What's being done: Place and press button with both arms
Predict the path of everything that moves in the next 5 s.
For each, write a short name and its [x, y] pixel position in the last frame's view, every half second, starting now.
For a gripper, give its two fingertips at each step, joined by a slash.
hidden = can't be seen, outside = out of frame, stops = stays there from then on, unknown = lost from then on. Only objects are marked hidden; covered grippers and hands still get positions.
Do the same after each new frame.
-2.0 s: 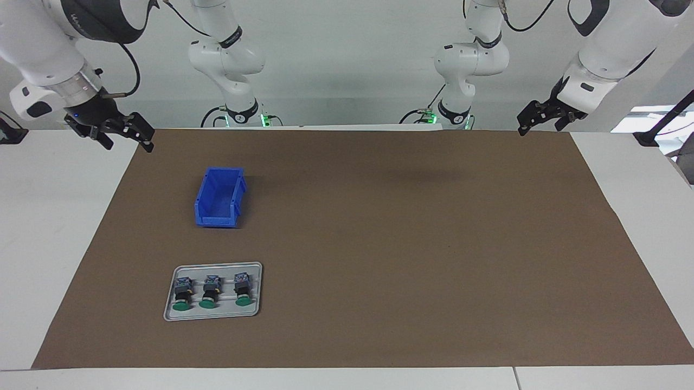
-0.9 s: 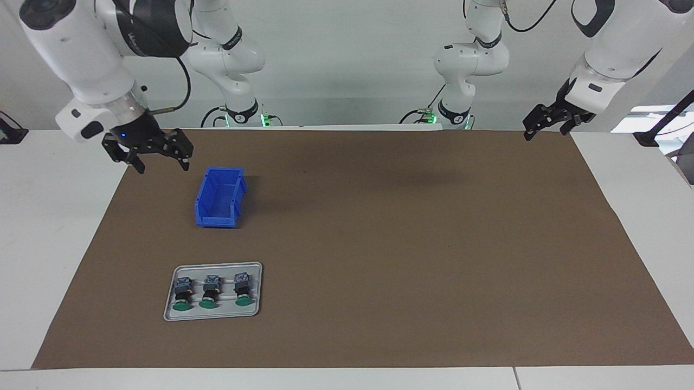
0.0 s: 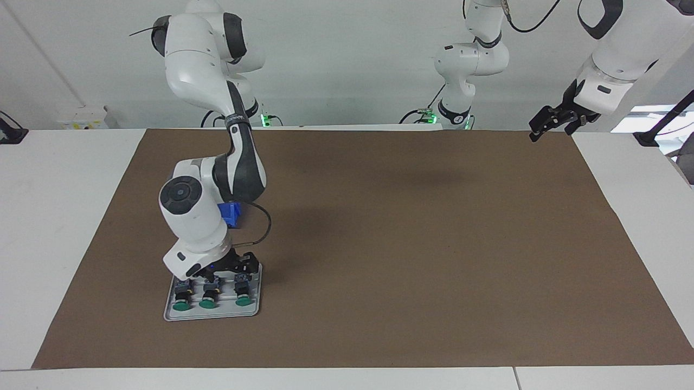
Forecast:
green-capped push button: [243, 289] [243, 289] [243, 289] [243, 289] [264, 272] [309, 232] [328, 209] [334, 208] [346, 212] [361, 217] [374, 221]
robot's right gripper: [213, 280]/[248, 278] [224, 287]/[256, 284] [227, 290]/[255, 287] [235, 289]/[249, 288] [254, 275]/[269, 275] [313, 226]/[325, 232] [331, 197]/[339, 206] [332, 199]/[338, 210] [347, 204]/[350, 215] [373, 211]/[375, 221] [371, 214]/[376, 230]

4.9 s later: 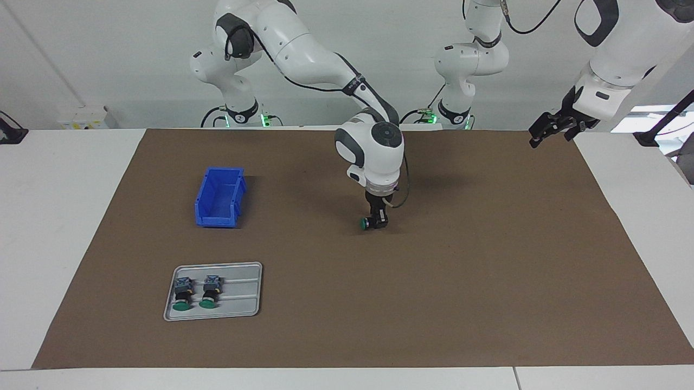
robot's left gripper: [535, 144]/[567, 138] [534, 146]/[565, 138] [511, 156]/[533, 139] [479, 171]/[487, 147] [443, 188]/[448, 162] [404, 214]/[405, 186] [381, 229]/[377, 201] [379, 234]/[372, 207] [373, 236]/[366, 210] [370, 235]/[364, 214] [368, 230]/[366, 221]
robot's right gripper: [372, 215]/[376, 229] [359, 204]/[370, 228] [271, 196]/[292, 220] [160, 182]/[194, 195] [104, 158]/[143, 163] [111, 157]/[150, 161] [105, 153]/[143, 156] stops

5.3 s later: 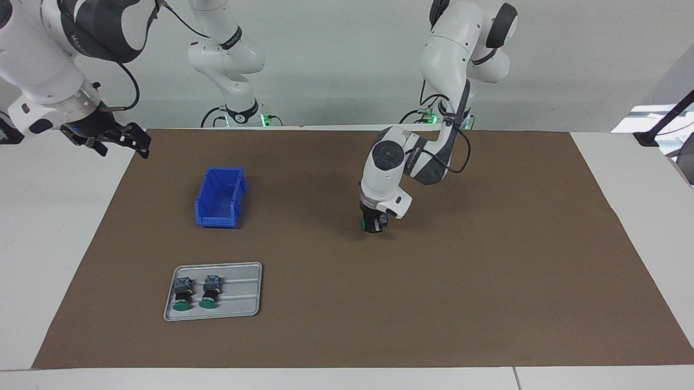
green-capped push button: [374, 221] [385, 219] [406, 221] [410, 224] [414, 220] [413, 217] [411, 215] [407, 215] [403, 215] [399, 215] [397, 215]
robot's left gripper: [369, 230]/[366, 221] [381, 227]/[377, 218] [401, 233]/[396, 225] [405, 233]/[400, 224] [411, 227]/[407, 218] [406, 223]/[403, 214] [405, 221]/[402, 212] [406, 221]/[403, 212] [399, 220]/[396, 211] [393, 219]/[390, 210] [392, 220]/[388, 211]

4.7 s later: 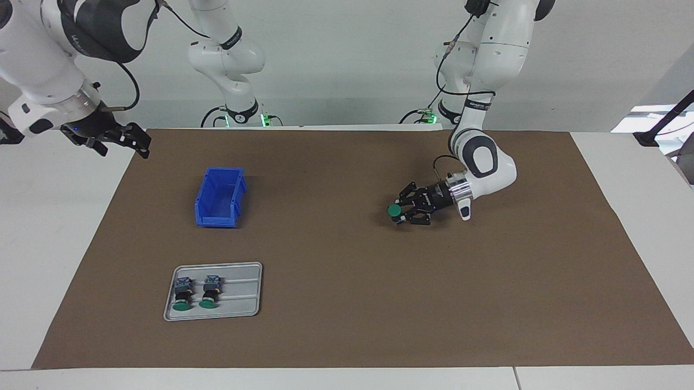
robot's left gripper: [393, 220]/[390, 211] [392, 220]/[388, 211] [391, 220]/[387, 210] [398, 226]/[388, 202] [399, 221]/[388, 198] [403, 211]/[394, 192] [394, 199]/[394, 196] [399, 197]/[399, 197] [404, 193]/[405, 193] [405, 200]/[405, 200] [404, 204]/[404, 204]

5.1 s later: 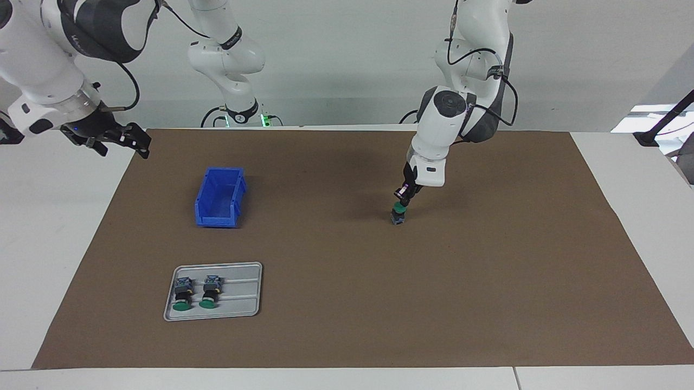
robot's left gripper: [404, 205]/[404, 205] [404, 206]/[404, 206] [403, 210]/[403, 209] [403, 210]/[403, 210] [403, 210]/[403, 210] [422, 207]/[424, 204] [477, 210]/[491, 191] [523, 191]/[541, 174] [539, 154]/[565, 142] [524, 134]/[554, 124] [518, 129]/[551, 125]
robot's right gripper: [106, 153]/[145, 155] [106, 153]/[145, 155] [106, 153]/[145, 155] [106, 153]/[145, 155] [106, 153]/[145, 155] [106, 153]/[145, 155] [107, 151]/[146, 153] [199, 160]/[238, 156] [340, 175]/[376, 174] [396, 197]/[427, 195] [387, 217]/[416, 211]

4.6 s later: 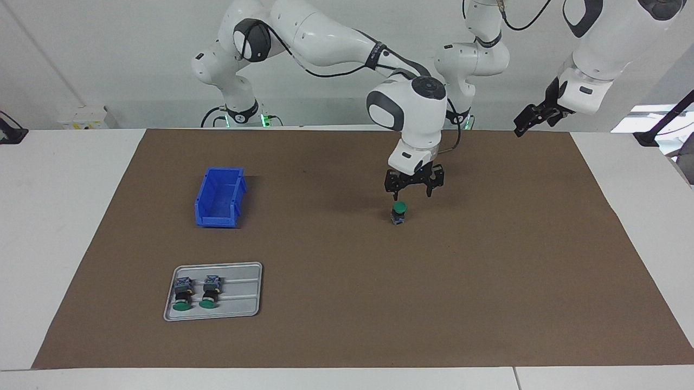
green-capped push button: [399, 213] [399, 213] [399, 213] [397, 214] [393, 215] [290, 214] [238, 208] [215, 203] [221, 203] stops
robot's left gripper: [520, 133]/[550, 123] [520, 128]/[553, 125] [529, 128]/[562, 124] [534, 130]/[567, 126] [535, 131]/[569, 126] [535, 131]/[568, 127] [535, 131]/[569, 127] [535, 131]/[569, 127] [538, 131]/[572, 126] [538, 132]/[571, 127] [535, 141]/[568, 136]
robot's right gripper: [396, 199]/[426, 196] [385, 217]/[414, 211] [386, 217]/[410, 211] [392, 219]/[402, 216] [386, 218]/[397, 216] [287, 219]/[300, 218] [198, 205]/[211, 205] [210, 203]/[221, 203] [197, 199]/[227, 199] [172, 182]/[207, 182] [120, 130]/[158, 132]

